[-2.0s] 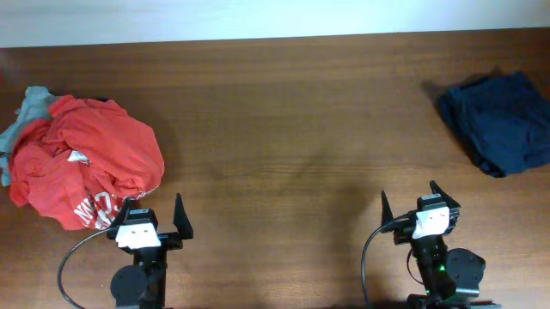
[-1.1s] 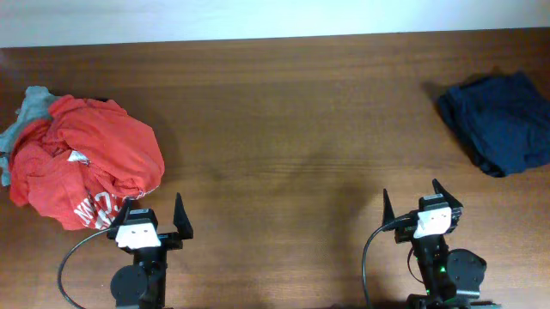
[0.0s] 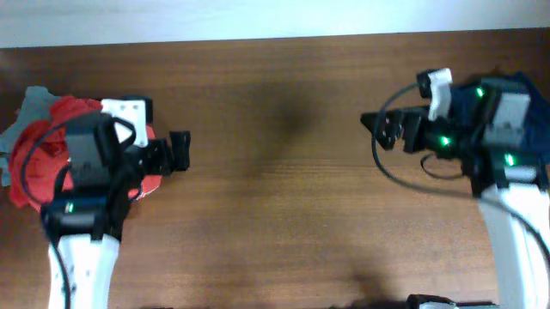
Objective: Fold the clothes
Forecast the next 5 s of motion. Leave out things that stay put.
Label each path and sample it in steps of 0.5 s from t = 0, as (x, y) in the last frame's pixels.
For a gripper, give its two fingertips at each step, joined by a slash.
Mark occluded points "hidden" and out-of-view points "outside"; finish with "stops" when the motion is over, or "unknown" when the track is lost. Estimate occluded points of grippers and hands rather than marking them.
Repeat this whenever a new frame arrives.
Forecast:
red T-shirt with white lettering: (81, 168) (81, 168) (81, 168) (86, 137) (159, 73) (287, 109) (287, 109) (287, 109) (288, 105) (292, 92) (328, 110)
robot's left gripper: (138, 135)/(186, 134) (61, 196)/(96, 162) (70, 184)/(78, 176) (23, 98)/(24, 98) (127, 3)/(129, 2) (254, 56)/(262, 56) (183, 65)/(202, 60) (141, 74)/(160, 67) (142, 76)/(161, 69) (185, 77)/(203, 78) (220, 76)/(234, 86)
robot's right gripper: (363, 116)/(390, 112) (352, 129)/(372, 127) (355, 134)/(376, 133) (357, 133)/(378, 131) (365, 122)/(386, 121) (388, 108)/(408, 109) (320, 91)/(337, 85) (276, 99)/(293, 99) (287, 91)/(288, 91) (318, 40)/(318, 40) (358, 47)/(358, 46)

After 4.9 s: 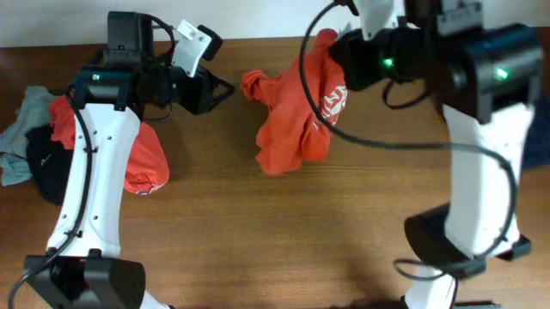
red T-shirt with white lettering: (298, 107) (424, 123) (409, 140) (368, 152) (327, 163) (311, 168) (311, 168) (311, 168) (311, 168) (311, 165) (295, 156)
robot's left gripper: (219, 79)/(233, 88) (219, 73)/(233, 82) (148, 60)/(166, 61) (107, 66)/(125, 63) (107, 66)/(125, 63) (191, 71)/(208, 73) (239, 114)/(251, 120) (241, 127)/(254, 136) (246, 139)/(258, 147) (224, 101)/(224, 101) (197, 77)/(197, 77)
robot's right gripper: (336, 52)/(336, 52) (538, 22)/(539, 22) (365, 37)/(366, 36) (246, 93)/(246, 93) (206, 137)/(217, 126) (304, 82)/(338, 73) (368, 78)/(402, 81) (367, 84)/(400, 87) (366, 82)/(399, 85) (366, 80)/(399, 83) (364, 89)/(396, 92)

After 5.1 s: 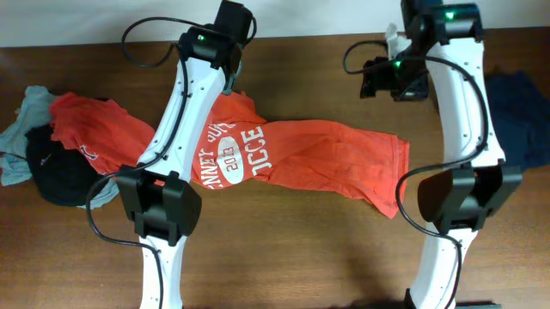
red T-shirt with white lettering: (290, 154) (290, 154) (290, 154) (295, 146) (318, 104) (291, 122) (270, 125) (290, 128) (331, 134) (339, 136) (339, 136)
robot's left gripper: (198, 77)/(198, 77) (202, 77)/(202, 77) (202, 77)/(202, 77) (202, 73)/(202, 73) (160, 26)/(160, 26) (105, 32)/(105, 32) (118, 28)/(118, 28) (160, 30)/(160, 30) (172, 25)/(219, 30) (205, 66)/(252, 74) (211, 125)/(252, 131)
robot's right gripper: (362, 95)/(394, 98) (386, 128)/(410, 135) (390, 138)/(402, 141) (402, 120)/(402, 120) (456, 41)/(456, 41) (499, 50)/(499, 50) (454, 84)/(454, 84) stops

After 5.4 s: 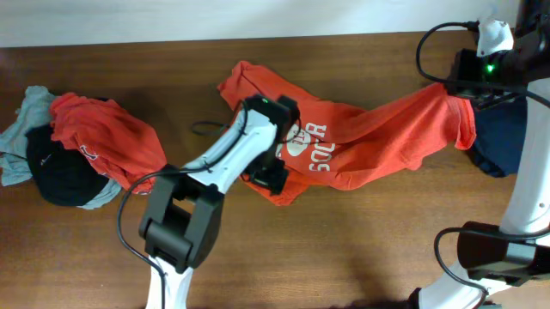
red T-shirt with white lettering: (339, 136) (339, 136) (341, 132) (337, 127) (321, 127) (305, 127) stops
robot's left gripper: (236, 180)/(270, 192) (250, 186)/(280, 199) (275, 196)/(285, 201) (208, 67)/(208, 67) (195, 45)/(195, 45) (207, 75)/(207, 75) (220, 75)/(220, 75) stops
robot's right gripper: (446, 85)/(447, 85) (446, 86)/(447, 86) (446, 86)/(446, 86) (443, 87)/(444, 87) (442, 85)/(443, 85) (387, 98)/(387, 98) (370, 118)/(395, 123) (344, 135)/(359, 137) (341, 147)/(356, 150) (347, 146)/(361, 148) (353, 146)/(353, 146)

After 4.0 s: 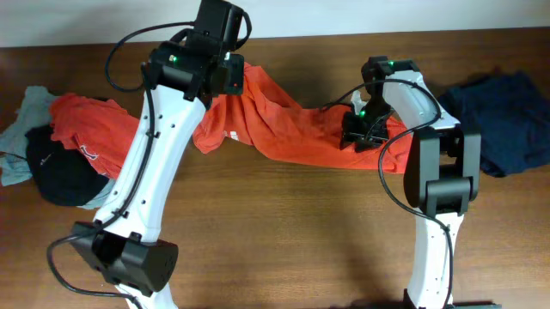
red T-shirt with white lettering: (305, 127) (305, 127) (305, 127) (303, 129) (290, 141) (278, 152) (275, 182) (290, 154) (297, 127) stops
robot's left gripper: (218, 73)/(218, 73) (218, 73)/(218, 73) (218, 73)/(218, 73) (214, 68)/(214, 68) (155, 40)/(155, 40) (97, 68)/(97, 68) (74, 109)/(74, 109) (172, 41)/(172, 41) (209, 32)/(220, 32) (197, 67)/(240, 69) (185, 99)/(233, 100)
robot's right gripper: (341, 147)/(356, 150) (347, 146)/(361, 148) (353, 146)/(353, 146) (362, 121)/(362, 121) (390, 82)/(390, 82) (454, 96)/(454, 96) (482, 121)/(482, 121) (420, 75)/(420, 75) (383, 57)/(390, 57) (364, 69)/(403, 73) (389, 89)/(434, 96)

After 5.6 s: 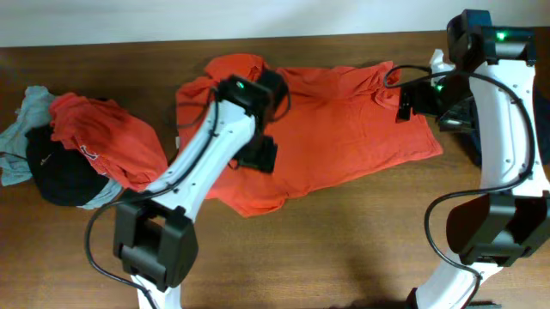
red T-shirt with white lettering: (297, 131) (297, 131) (297, 131) (291, 146) (286, 158) (286, 158) (286, 158) (291, 165) (296, 170) (299, 172) (307, 178)
robot's left gripper: (224, 161)/(260, 169) (230, 207)/(254, 212) (248, 207)/(250, 208) (227, 228)/(228, 228) (233, 202)/(234, 202) (223, 192)/(223, 192) (220, 179)/(220, 179) (213, 175)/(214, 175) (215, 168)/(215, 168) stops
robot's right gripper: (397, 120)/(439, 128) (395, 117)/(434, 124) (395, 117)/(434, 122) (395, 113)/(433, 119) (394, 155)/(427, 163) (401, 173)/(423, 184) (408, 190)/(410, 191) (416, 202)/(416, 202) (429, 225)/(429, 225) (439, 224)/(439, 224) (433, 201)/(453, 222)

